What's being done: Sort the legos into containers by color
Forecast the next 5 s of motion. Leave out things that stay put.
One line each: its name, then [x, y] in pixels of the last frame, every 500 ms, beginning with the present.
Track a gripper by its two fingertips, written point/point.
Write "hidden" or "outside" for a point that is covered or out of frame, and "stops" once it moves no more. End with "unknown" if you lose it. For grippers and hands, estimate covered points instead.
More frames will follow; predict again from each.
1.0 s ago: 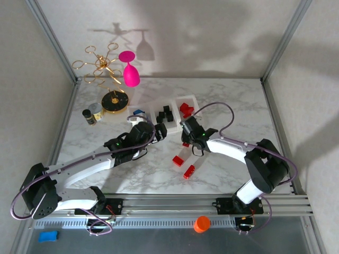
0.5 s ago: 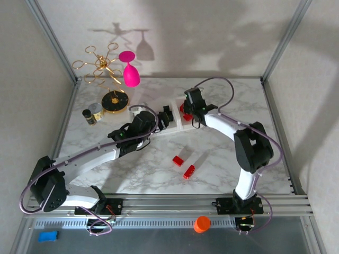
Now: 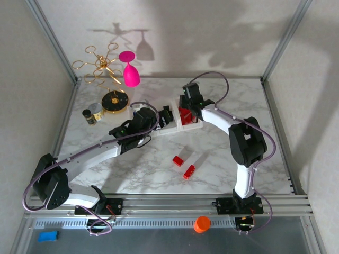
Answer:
wide red lego brick: [178, 161] [178, 161] [178, 161] hidden hidden hidden hidden [190, 114] stops
robot's left gripper: [147, 120]/[164, 114] [144, 125]/[161, 119] [136, 136]/[153, 129] [133, 142]/[149, 134] [133, 142]/[149, 135] [134, 139]/[151, 132] [140, 129]/[157, 122] [142, 124]/[159, 117] [142, 124]/[160, 117] [140, 130]/[157, 124] [138, 137]/[156, 131]
robot's right gripper: [184, 100]/[194, 100] [182, 108]/[195, 108] [175, 143]/[189, 140] [173, 162]/[185, 156] [175, 164]/[183, 159] [176, 156]/[180, 154] [181, 119]/[187, 119] [185, 105]/[190, 105] [184, 103]/[195, 103] [185, 123]/[198, 123] [184, 156]/[200, 158]

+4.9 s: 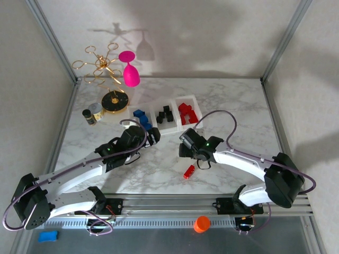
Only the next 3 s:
long red lego brick: [189, 171] [189, 171] [189, 171] hidden [186, 112] stops
robot's left gripper: [139, 136]/[156, 131] [137, 140]/[154, 135] [137, 141]/[154, 135] [134, 134]/[152, 128] [131, 121]/[148, 114] [123, 118]/[140, 110] [83, 131]/[99, 118]
robot's right gripper: [184, 151]/[200, 152] [185, 169]/[198, 171] [188, 170]/[192, 171] [189, 143]/[193, 143] [189, 108]/[193, 108] [186, 100]/[201, 100] [237, 114]/[254, 122]

